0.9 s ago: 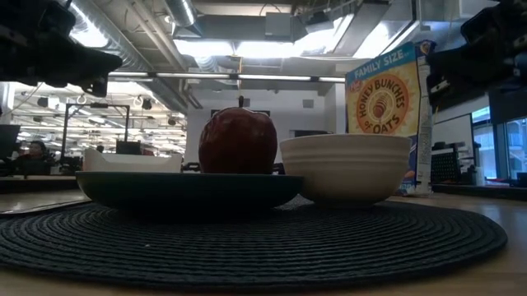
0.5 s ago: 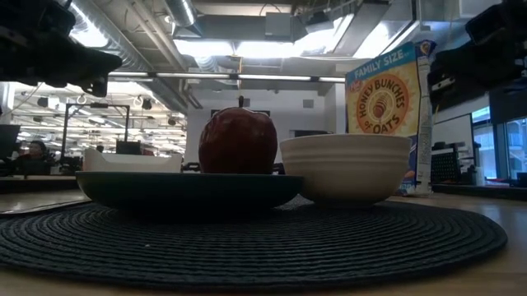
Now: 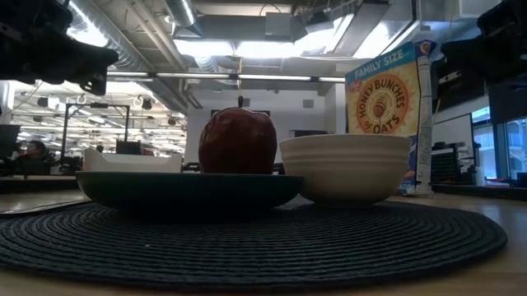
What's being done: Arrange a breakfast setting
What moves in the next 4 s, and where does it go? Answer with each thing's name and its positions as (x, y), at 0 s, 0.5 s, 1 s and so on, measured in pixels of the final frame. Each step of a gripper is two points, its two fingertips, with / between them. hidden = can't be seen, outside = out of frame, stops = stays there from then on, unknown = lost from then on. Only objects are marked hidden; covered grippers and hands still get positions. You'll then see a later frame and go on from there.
robot's right gripper: (441, 49)/(441, 49) (423, 57)/(423, 57) stops

